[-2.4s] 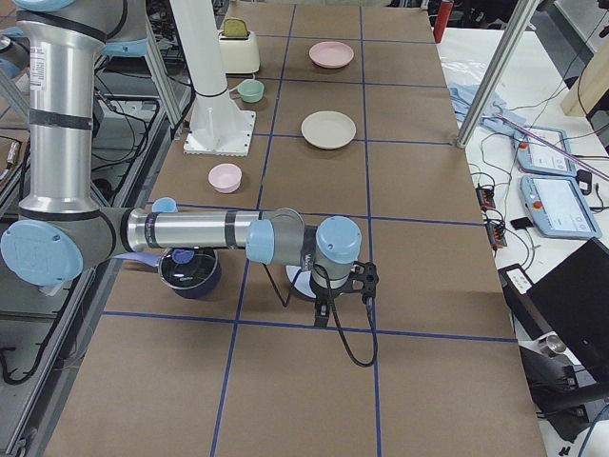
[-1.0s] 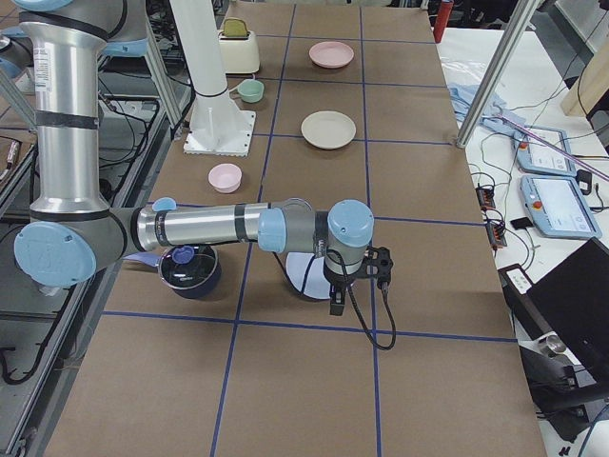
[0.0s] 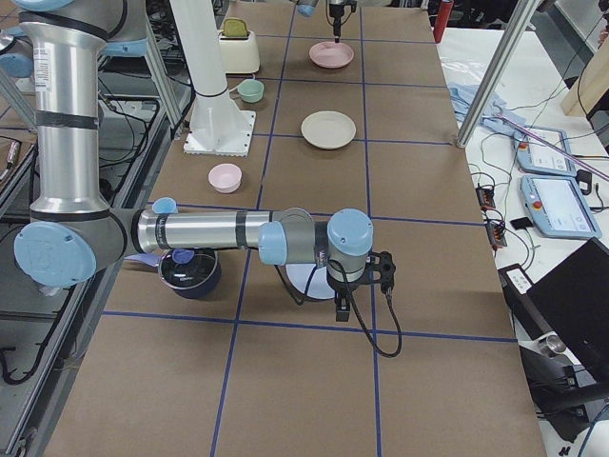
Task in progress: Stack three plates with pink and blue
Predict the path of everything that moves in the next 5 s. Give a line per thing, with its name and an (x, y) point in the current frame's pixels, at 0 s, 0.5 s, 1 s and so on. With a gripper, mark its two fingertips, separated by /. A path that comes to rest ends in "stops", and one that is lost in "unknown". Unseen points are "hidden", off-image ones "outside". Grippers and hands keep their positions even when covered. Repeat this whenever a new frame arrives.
pink plate: (331, 54) (330, 54) (330, 54) (329, 53) (330, 50) (332, 47) (346, 50) (348, 70) (346, 87) (344, 103) (339, 109)
robot's left gripper: (338, 36)/(337, 42) (335, 44)/(334, 49) (334, 46)/(333, 47) (330, 44)/(329, 45) (329, 41)/(329, 41) (335, 35)/(335, 35) (345, 38)/(345, 38) (341, 62)/(341, 62) (337, 87)/(337, 88) (334, 92)/(335, 92) (330, 96)/(331, 96)
robot's right gripper: (340, 280)/(341, 314) (341, 279)/(341, 312) (341, 278)/(341, 312) (340, 278)/(341, 312) (340, 279)/(341, 312) (341, 276)/(342, 310) (347, 274)/(348, 305) (347, 273)/(348, 302) (341, 270)/(342, 298) (333, 279)/(334, 306) (327, 285)/(327, 311)

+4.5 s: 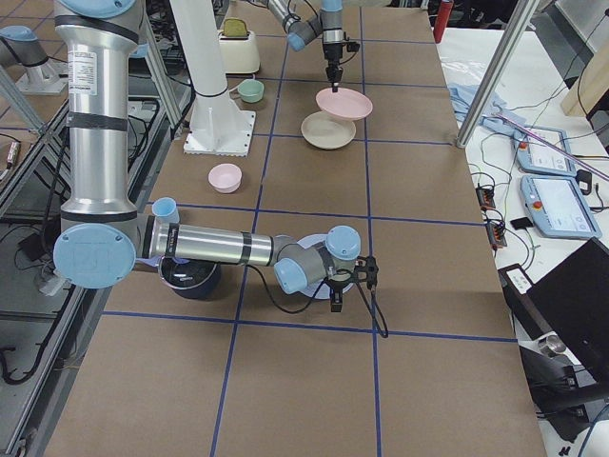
pink plate: (344, 103) (340, 108) (335, 114) (332, 119) (330, 124) stops
light blue plate: (322, 268) (324, 260) (327, 252) (337, 229) (350, 200) (359, 163) (350, 135) (334, 125) (330, 125) stops
robot's left gripper: (335, 92)/(335, 92) (331, 96)/(331, 96) (326, 101)/(327, 101) (323, 105)/(324, 105) (327, 95)/(333, 97) (342, 74)/(346, 77) (351, 53)/(351, 59) (353, 46)/(353, 53) (353, 45)/(352, 52) (353, 43)/(352, 50) (354, 25)/(350, 34)
robot's right gripper: (334, 278)/(334, 306) (327, 285)/(327, 311) (327, 283)/(327, 287) (334, 266)/(334, 267) (345, 245)/(345, 246) (357, 190)/(357, 191) (347, 147)/(347, 147) (328, 140)/(328, 141) (323, 140)/(323, 141) (339, 131)/(336, 145) (349, 159)/(348, 179)

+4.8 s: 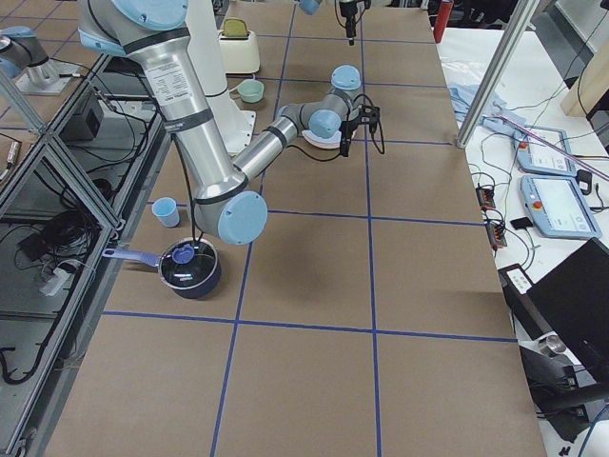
robot's left gripper: (354, 36)/(351, 44) (355, 11)/(349, 21) outside/(349, 3) outside/(344, 5) outside/(337, 3) outside stops
robot's right gripper: (349, 137)/(345, 157) (348, 190)/(352, 211) (341, 244)/(347, 272) (334, 277)/(336, 308) (331, 290)/(330, 323) (330, 295)/(327, 329) (328, 296)/(325, 330) (313, 279)/(309, 312) (305, 281)/(304, 314) stops

